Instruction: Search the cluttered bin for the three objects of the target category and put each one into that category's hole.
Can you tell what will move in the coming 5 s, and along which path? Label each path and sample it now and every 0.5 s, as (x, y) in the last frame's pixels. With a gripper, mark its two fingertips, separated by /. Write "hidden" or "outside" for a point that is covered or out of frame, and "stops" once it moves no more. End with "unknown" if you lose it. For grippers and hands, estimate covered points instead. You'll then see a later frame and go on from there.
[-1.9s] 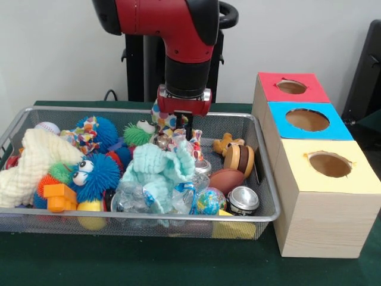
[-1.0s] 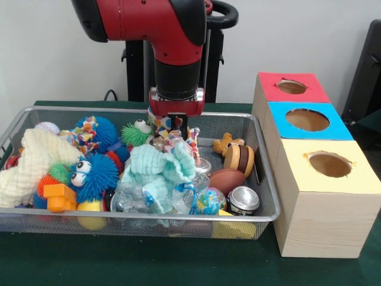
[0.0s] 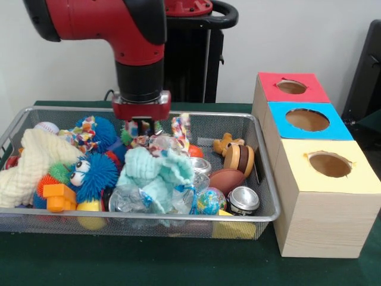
crumpled polka-dot paper: (141, 133) (102, 142) (108, 139) stops
crumpled polka-dot paper: (171, 139) (182, 139) stops
gripper: (146, 146)/(146, 146) (109, 148)/(108, 148) (120, 149)/(99, 149) (126, 144)/(105, 143) (135, 108)/(111, 107) (161, 90)/(137, 89) (195, 88)/(173, 88) (224, 101)/(203, 102) (231, 104)/(212, 106) (230, 111)/(212, 113) (241, 119)/(224, 122)

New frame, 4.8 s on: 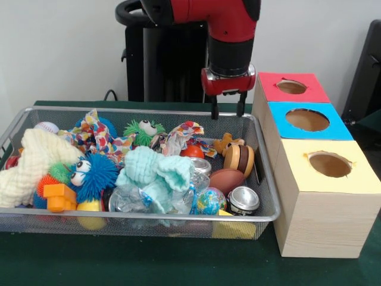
small brown plush monkey: (228, 145) (228, 145) (229, 145) (229, 145) (229, 145) (227, 146) (226, 147) (224, 149) (221, 141) (215, 119) (229, 88)
gripper: (231, 109)/(212, 111) (239, 118)/(222, 121) (243, 123)/(226, 126) (241, 126)/(225, 129) (239, 128)/(223, 131) (235, 134)/(219, 136) (230, 143)/(214, 145) (224, 152)/(213, 153) (216, 153)/(215, 153) (213, 139)/(211, 139) (207, 115)/(205, 115)

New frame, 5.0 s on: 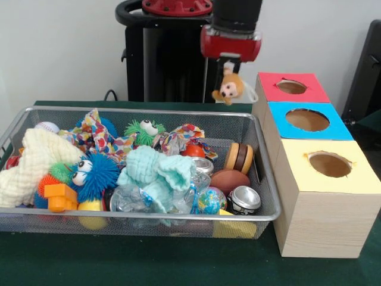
small brown plush monkey: (229, 88) (271, 72) (289, 69) (288, 73) (286, 75) (285, 76) (285, 78) (291, 79) (298, 79) (298, 83) (297, 83)
gripper: (243, 81)/(242, 81) (279, 72)/(277, 72) (279, 76)/(277, 76) (276, 80)/(274, 80) (274, 79)/(273, 79) (275, 80)/(273, 80) (277, 82)/(275, 81) (285, 81)/(284, 81) (289, 85)/(288, 84) (292, 90)/(280, 89) (293, 91)/(278, 89)

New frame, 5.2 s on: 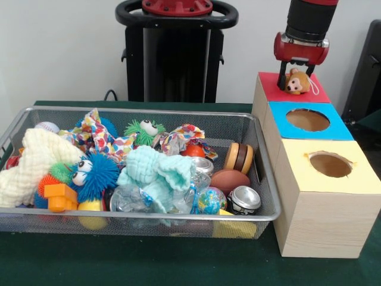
small brown plush monkey: (297, 83) (297, 82) (298, 78) (299, 76) (297, 75) (305, 62) (306, 60) (306, 67) (303, 77) (299, 82) (298, 83)
gripper: (293, 91)/(278, 89) (293, 90)/(277, 89) (295, 85)/(279, 84) (296, 84)/(280, 82) (290, 79)/(290, 79) (297, 68)/(297, 68) (299, 66)/(298, 66) (299, 74)/(298, 74) (293, 85)/(292, 85) (290, 88)/(290, 88) (298, 89)/(279, 87)

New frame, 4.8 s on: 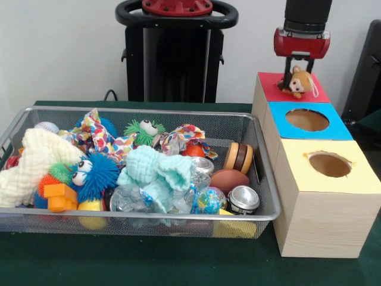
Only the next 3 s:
gripper: (297, 88)/(282, 87) (298, 89)/(279, 87) (296, 88)/(277, 87) (297, 78)/(278, 77) (297, 70)/(277, 69) (293, 71)/(273, 69) (274, 81)/(254, 79)

